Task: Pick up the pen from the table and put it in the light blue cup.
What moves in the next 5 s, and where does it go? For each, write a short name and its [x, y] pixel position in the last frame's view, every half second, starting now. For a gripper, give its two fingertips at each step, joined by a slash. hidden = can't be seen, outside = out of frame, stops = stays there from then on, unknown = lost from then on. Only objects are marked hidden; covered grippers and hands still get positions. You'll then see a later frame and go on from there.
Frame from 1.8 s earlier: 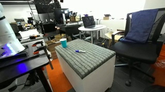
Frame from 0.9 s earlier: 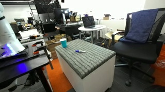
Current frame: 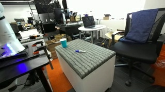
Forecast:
gripper: [67, 13]/[66, 12] [69, 21]/[69, 19] [69, 28]/[70, 25] [69, 28]/[70, 25] [68, 32]/[70, 29] [70, 37]/[73, 34] [75, 42]/[78, 39] [77, 46]/[80, 43] [77, 49]/[80, 45] [78, 51]/[81, 47] [79, 52]/[82, 48]

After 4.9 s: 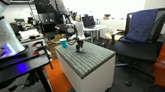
marker pen with blue cap: [80, 51] [80, 51] [81, 51] [81, 50] [80, 46] [79, 41] [78, 38] [77, 35] [77, 35] [77, 33] [75, 30]
gripper: [79, 52]/[82, 48] [80, 53]/[82, 49] [81, 52]/[82, 51] [81, 51]/[82, 50] [81, 47]/[81, 46] [79, 42]/[80, 42] [79, 38]/[79, 38] [78, 36]/[78, 36] [77, 36]/[77, 36] [77, 35]/[77, 35] [77, 30]/[77, 30]

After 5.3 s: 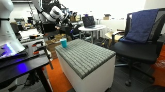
marker pen with blue cap: [73, 29] [70, 30] [67, 31] [66, 33] [65, 34] [65, 35] [65, 36] [64, 37] [64, 42] stops
gripper: [74, 29]/[74, 29] [71, 30]/[70, 30] [68, 31]/[68, 31] [67, 32]/[67, 33] [66, 34]/[66, 34] [66, 35]/[66, 35] [66, 35]/[66, 36] [66, 36]/[66, 36] [65, 36]/[65, 36] [65, 36]/[65, 36] [66, 33]/[67, 33]

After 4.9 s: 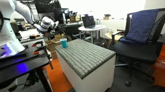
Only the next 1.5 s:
gripper: [66, 34]/[66, 34] [67, 31]/[68, 31] [70, 28]/[71, 28] [73, 26]/[73, 25]

